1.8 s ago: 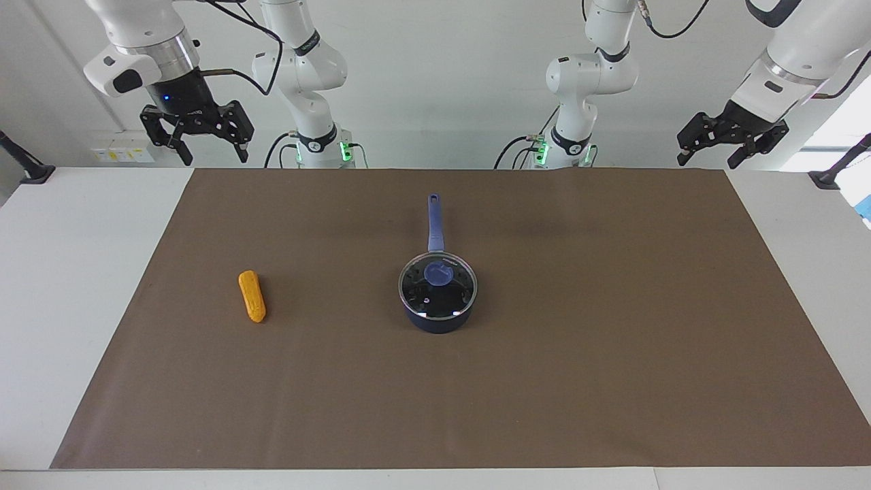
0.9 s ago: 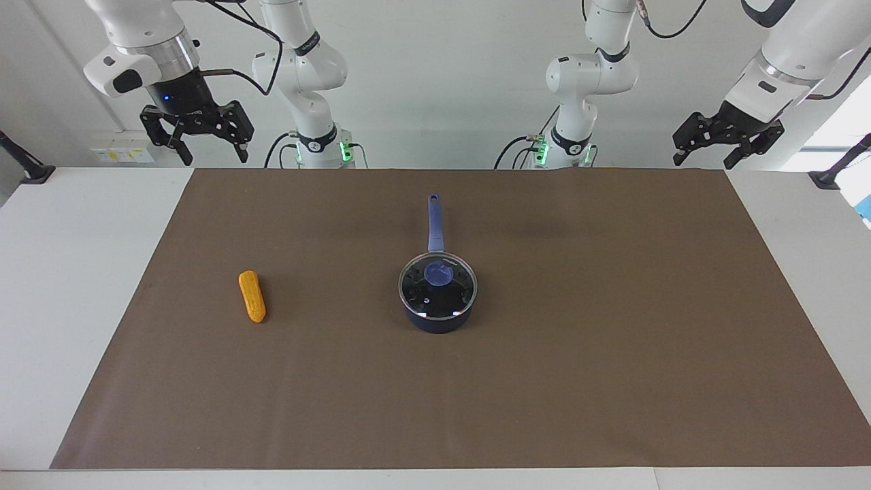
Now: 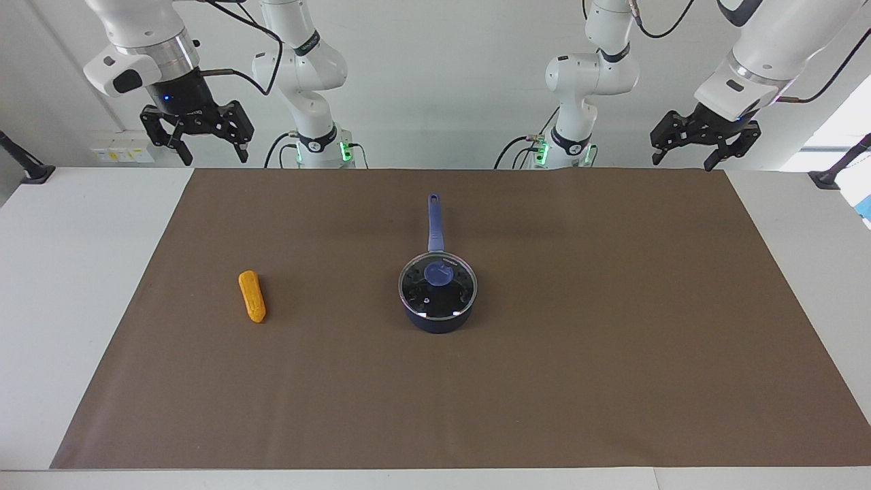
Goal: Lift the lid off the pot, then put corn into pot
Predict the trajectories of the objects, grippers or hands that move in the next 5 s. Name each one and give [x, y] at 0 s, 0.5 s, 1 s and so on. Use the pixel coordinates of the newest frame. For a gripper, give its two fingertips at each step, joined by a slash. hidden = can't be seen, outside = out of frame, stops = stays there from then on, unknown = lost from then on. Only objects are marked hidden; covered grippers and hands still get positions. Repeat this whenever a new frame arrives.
robot's left gripper: [658, 161]/[706, 166] [603, 163]/[652, 169] [551, 181]/[598, 185] [509, 215]/[554, 215] [470, 253]/[512, 250] [447, 269]/[488, 264] [432, 279]/[472, 273] [420, 292]/[459, 286] [425, 289]/[464, 282] [420, 283]/[458, 275] [421, 284]/[457, 276]
robot's right gripper: [191, 161]/[243, 159] [191, 161]/[243, 159] [191, 161]/[243, 159] [191, 161]/[243, 159] [191, 161]/[243, 159] [191, 161]/[243, 159] [191, 161]/[243, 159] [191, 161]/[243, 159] [191, 161]/[242, 159] [182, 151]/[231, 150] [197, 217]/[244, 213]

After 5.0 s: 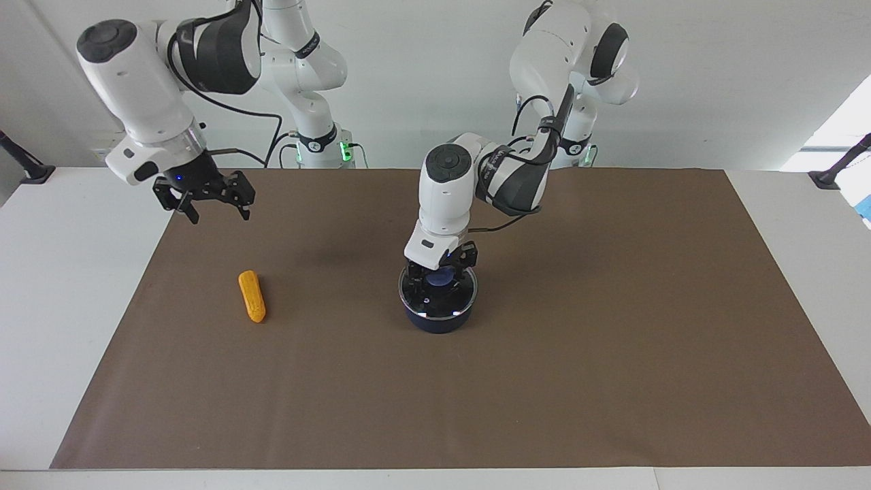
glass lid with blue knob: [438, 284] [438, 284] [438, 284] [438, 284] [438, 283] [439, 277] [443, 267] [501, 259] [577, 271] [632, 270] [669, 267]
yellow corn cob: [252, 297] [252, 297] [252, 297] [252, 297] [248, 297] [235, 294] [231, 284] [279, 277] [366, 279] [419, 289] [440, 292]
robot's left gripper: [422, 284]/[457, 276] [422, 284]/[455, 277] [424, 283]/[454, 276] [423, 282]/[453, 276] [424, 282]/[451, 276] [424, 280]/[451, 275] [429, 258]/[458, 253] [489, 248]/[519, 244] [564, 261]/[597, 260] [633, 264]/[667, 264] [665, 256]/[698, 259]
robot's right gripper: [198, 220]/[245, 217] [213, 273]/[257, 264] [223, 282]/[263, 270] [229, 300]/[267, 287] [244, 301]/[260, 295] [230, 297]/[248, 293] [225, 280]/[244, 277] [275, 271]/[293, 270] [360, 272]/[378, 274] [423, 291]/[440, 293] [435, 287]/[451, 288]

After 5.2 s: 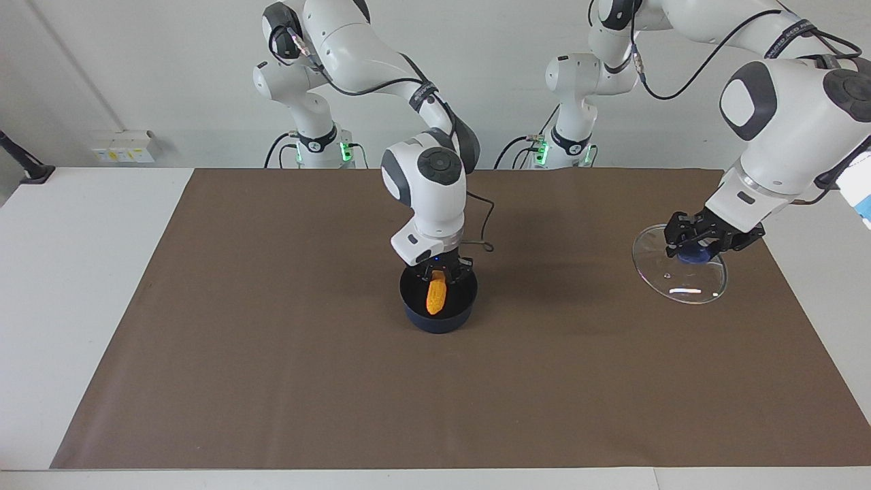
glass lid with blue knob: [679, 264] [694, 259] [682, 262] [663, 271] [644, 277] stops
robot's left gripper: [673, 254]/[706, 257] [688, 250]/[720, 253] [677, 252]/[707, 255] [661, 267]/[689, 269] [635, 272]/[660, 274] [636, 267]/[674, 269] [662, 245]/[704, 247] [672, 215]/[717, 219] [681, 186]/[728, 189] [679, 182]/[726, 185] [677, 172]/[725, 175]
robot's right gripper: [431, 286]/[447, 288] [431, 283]/[447, 285] [431, 282]/[449, 284] [425, 280]/[455, 284] [389, 280]/[431, 284] [308, 245]/[354, 248] [231, 200]/[278, 202] [184, 156]/[232, 158] stops

